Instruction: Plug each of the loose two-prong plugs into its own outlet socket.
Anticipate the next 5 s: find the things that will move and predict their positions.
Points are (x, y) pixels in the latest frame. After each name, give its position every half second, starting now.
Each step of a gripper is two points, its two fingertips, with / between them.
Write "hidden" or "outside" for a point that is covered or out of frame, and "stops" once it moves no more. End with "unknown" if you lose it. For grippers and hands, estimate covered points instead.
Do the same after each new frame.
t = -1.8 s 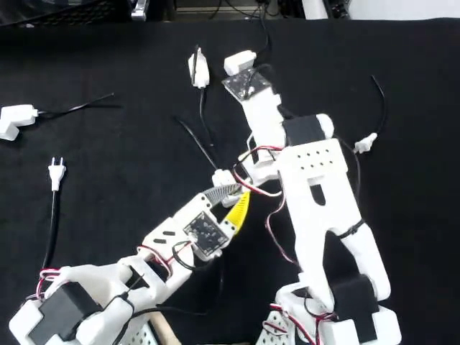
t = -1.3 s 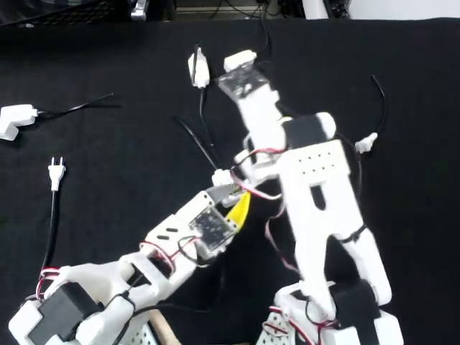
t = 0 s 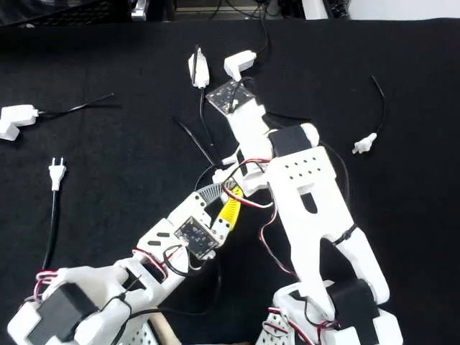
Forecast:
white two-prong plug: (238, 156) (238, 156) (238, 156) (239, 156) (241, 156) hidden hidden hidden hidden hidden (217, 159)
white outlet socket: (228, 188) (228, 188) (228, 188) (236, 187) (244, 186) (246, 188) (245, 191) stops
left gripper: (225, 184)/(238, 185) (202, 176)/(213, 178) (178, 167)/(188, 170) (199, 164)/(210, 168) (219, 160)/(231, 166) (229, 156)/(240, 164) (232, 155)/(240, 162) (229, 153)/(235, 160) (224, 151)/(231, 158) (219, 149)/(226, 155) (212, 157)/(220, 162)
right gripper: (240, 166)/(264, 149) (265, 158)/(290, 148) (290, 149)/(316, 147) (312, 148)/(337, 149) (334, 147)/(357, 151) (339, 147)/(361, 152) (339, 147)/(361, 152) (344, 144)/(366, 149) (350, 140)/(372, 146) (356, 137)/(378, 143) (314, 129)/(337, 129)

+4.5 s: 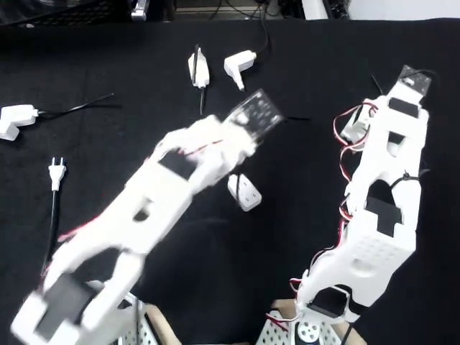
white two-prong plug: hidden (217, 159) (216, 170) (216, 175) (211, 176) (212, 179) (214, 181) (215, 180) stops
left gripper: (219, 149)/(226, 155) (212, 157)/(220, 162) (208, 170)/(216, 175) (209, 173)/(217, 178) (211, 168)/(218, 178) (213, 170)/(220, 179) (216, 171)/(222, 181) (217, 171)/(224, 181) (219, 171)/(227, 180) stops
right gripper: (356, 137)/(378, 143) (314, 129)/(337, 129) (254, 139)/(277, 132) (236, 160)/(260, 147) (224, 176)/(247, 162) (223, 178)/(244, 163) (221, 179)/(241, 165) (223, 177)/(242, 164) (226, 176)/(241, 164) (224, 176)/(237, 165) (223, 175)/(235, 166)

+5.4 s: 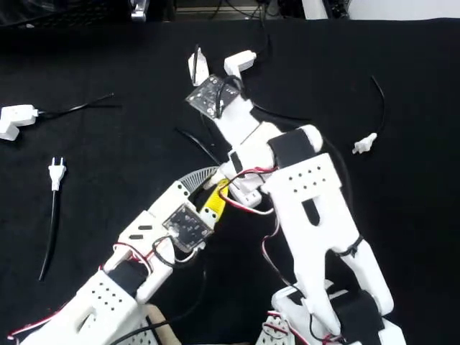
white two-prong plug: (217, 177) (217, 185) (216, 189) (216, 189) (215, 191) stops
left gripper: (219, 167)/(228, 178) (219, 175)/(227, 187) (219, 180)/(227, 191) (219, 180)/(227, 190) (218, 182)/(226, 191) stops
right gripper: (223, 174)/(232, 166) (221, 183)/(230, 175) (222, 187)/(231, 179) (225, 184)/(233, 177) (225, 185)/(233, 178) (224, 186)/(233, 179) (223, 186)/(232, 178) (223, 185)/(231, 178) (221, 185)/(230, 178) (221, 187)/(230, 179) (222, 186)/(234, 177)

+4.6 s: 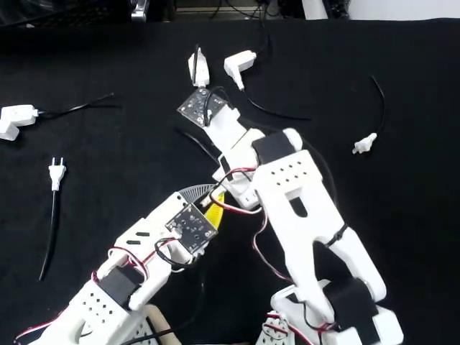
left gripper: (216, 185)/(224, 193) (216, 183)/(224, 190) (213, 182)/(222, 188) (209, 180)/(218, 188) (225, 179)/(233, 185) (240, 178)/(249, 183) (245, 177)/(254, 181) (247, 176)/(256, 180) (248, 174)/(258, 179) (252, 189)/(261, 194) (247, 191)/(257, 196)
right gripper: (221, 187)/(231, 179) (222, 185)/(234, 176) (239, 174)/(258, 161) (300, 158)/(322, 155) (312, 166)/(333, 167) (324, 174)/(344, 179) (328, 176)/(348, 183) stops

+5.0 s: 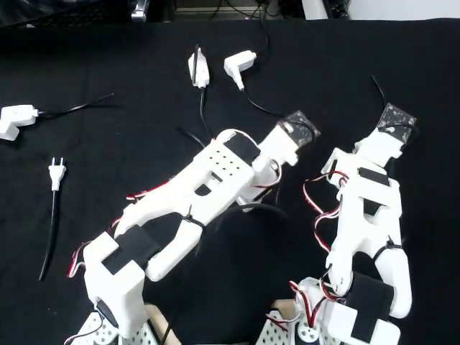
white outlet socket: (246, 193) (246, 193) (244, 192) (244, 191) (245, 191) (245, 191) (244, 192) (249, 198) (249, 203) (241, 206) (235, 208)
left gripper: (247, 191)/(257, 196) (245, 190)/(254, 195) (238, 188)/(247, 193) (239, 186)/(248, 191) (239, 186)/(249, 192) (239, 187)/(249, 192) (238, 187)/(247, 192) (244, 197)/(253, 203) (244, 202)/(254, 208) (233, 205)/(243, 211) (230, 205)/(240, 211)

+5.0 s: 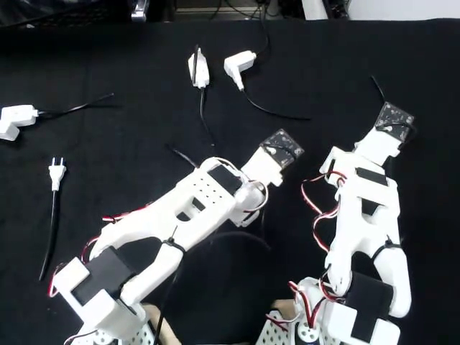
white outlet socket: (235, 208) (235, 208) (234, 208) (231, 203) (231, 203) (231, 203) (231, 203) (231, 203) (231, 203) (231, 203) (225, 207)
left gripper: (230, 205)/(240, 211) (229, 203)/(247, 212) (227, 201)/(254, 213) (233, 179)/(262, 189) (164, 93)/(190, 102) (56, 156)/(79, 152) (81, 215)/(102, 211) (86, 218)/(107, 215) (90, 217)/(111, 213) stops
right gripper: (330, 175)/(349, 183) (330, 175)/(349, 183) (330, 175)/(349, 183) (330, 175)/(349, 183) (310, 176)/(332, 178) (264, 191)/(283, 180) (233, 201)/(249, 184) (198, 194)/(219, 180) (213, 206)/(233, 191) (214, 208)/(235, 193) (215, 211)/(233, 201)

